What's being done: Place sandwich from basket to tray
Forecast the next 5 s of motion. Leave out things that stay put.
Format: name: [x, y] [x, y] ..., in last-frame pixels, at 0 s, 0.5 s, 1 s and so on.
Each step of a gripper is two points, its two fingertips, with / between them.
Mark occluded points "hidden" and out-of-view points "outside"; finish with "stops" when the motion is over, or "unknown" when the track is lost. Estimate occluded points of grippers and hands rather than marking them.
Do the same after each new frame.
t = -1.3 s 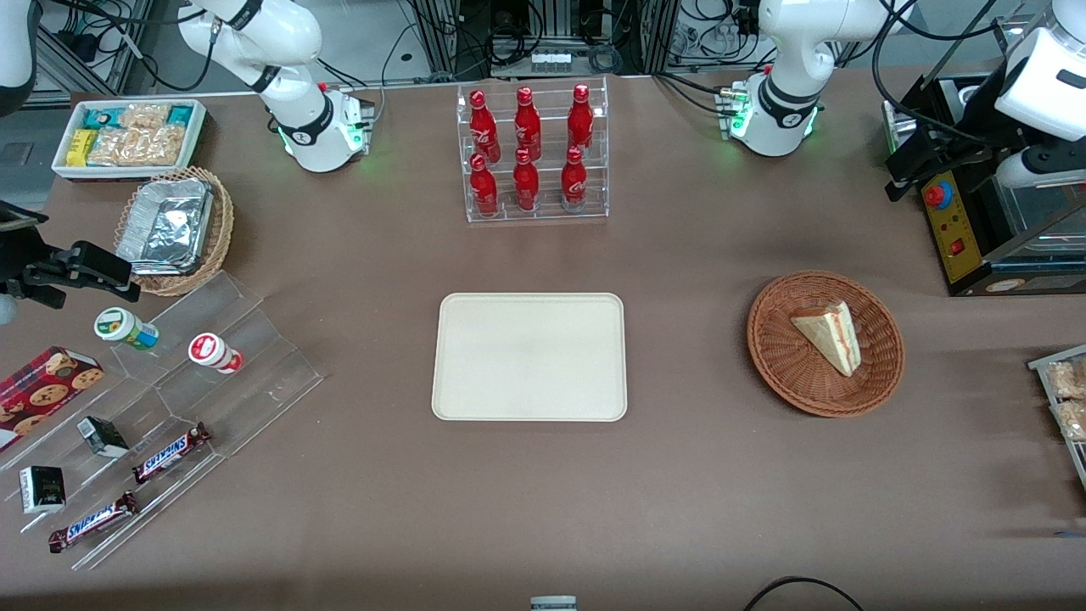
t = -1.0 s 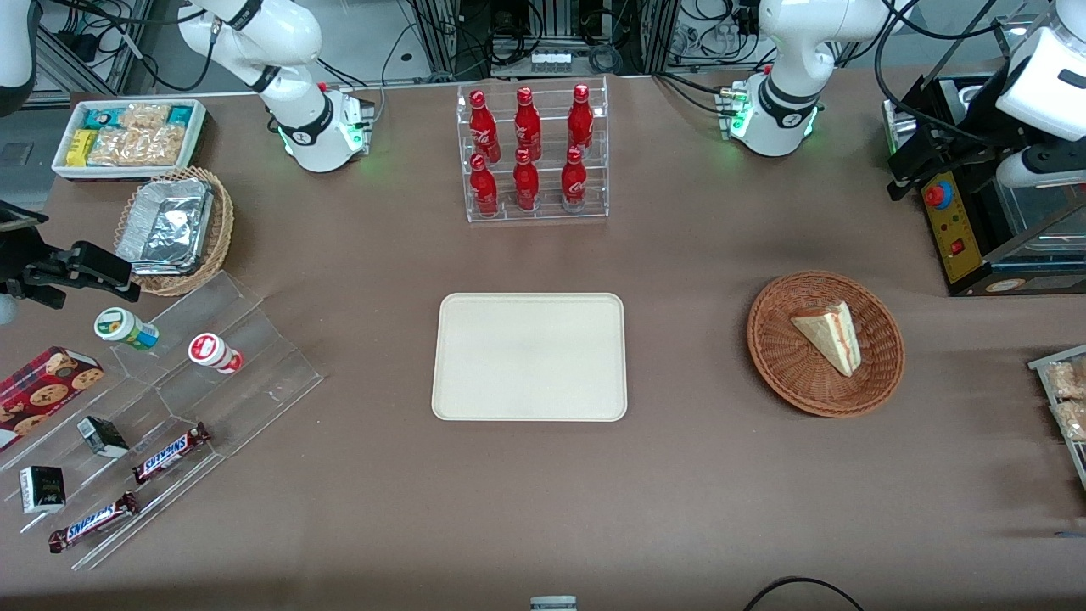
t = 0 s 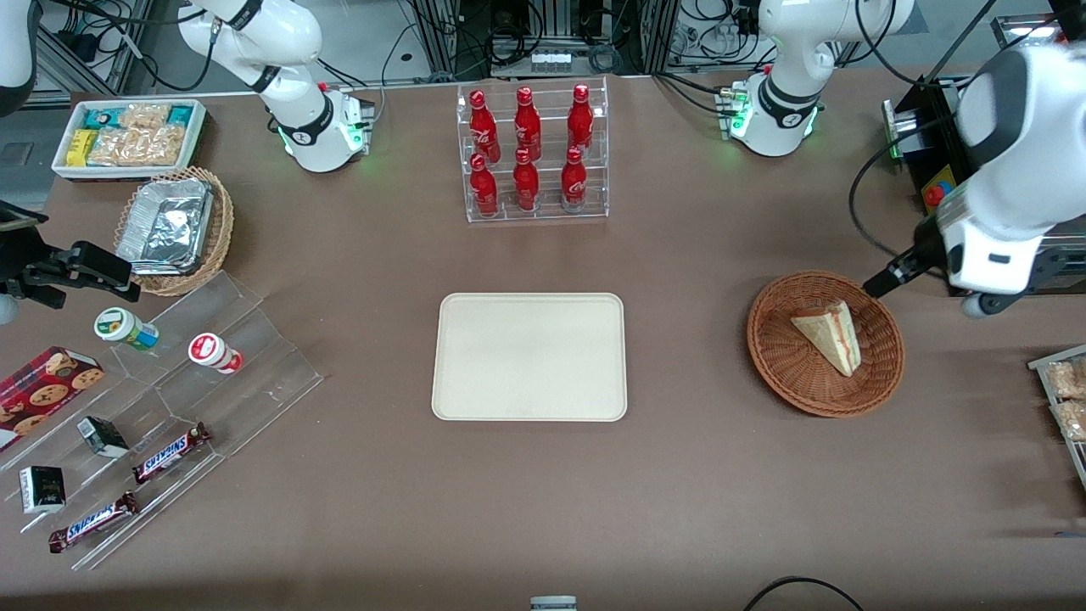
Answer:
triangular sandwich: [830, 334] [830, 334] [830, 334] [830, 334] [819, 333] [801, 331] [783, 328] [698, 327] [603, 338] [575, 354] [577, 353]
gripper: [872, 290]/[916, 258] [848, 314]/[880, 279] [830, 317]/[858, 286] [818, 322]/[845, 291] [822, 322]/[845, 296] [826, 320]/[831, 313] [793, 307]/[799, 303] [691, 291]/[698, 288] [584, 307]/[592, 305] [574, 328]/[579, 326] [573, 331]/[584, 328]

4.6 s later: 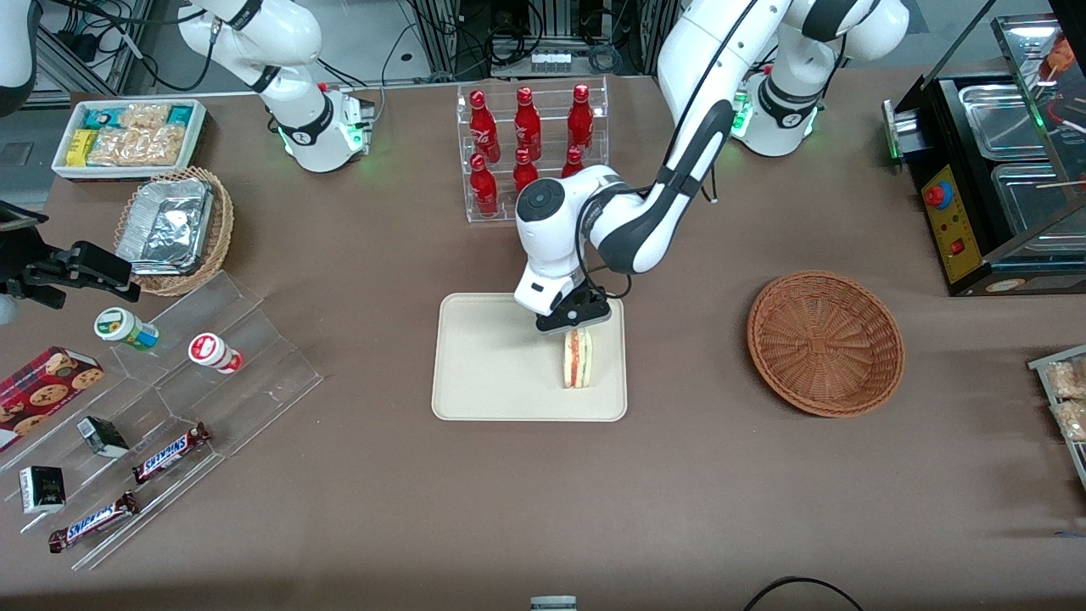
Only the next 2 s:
gripper: [575, 328]/[580, 327] [571, 331]/[586, 327] [563, 334]/[610, 316] [673, 283]/[730, 255] [832, 251]/[900, 232]

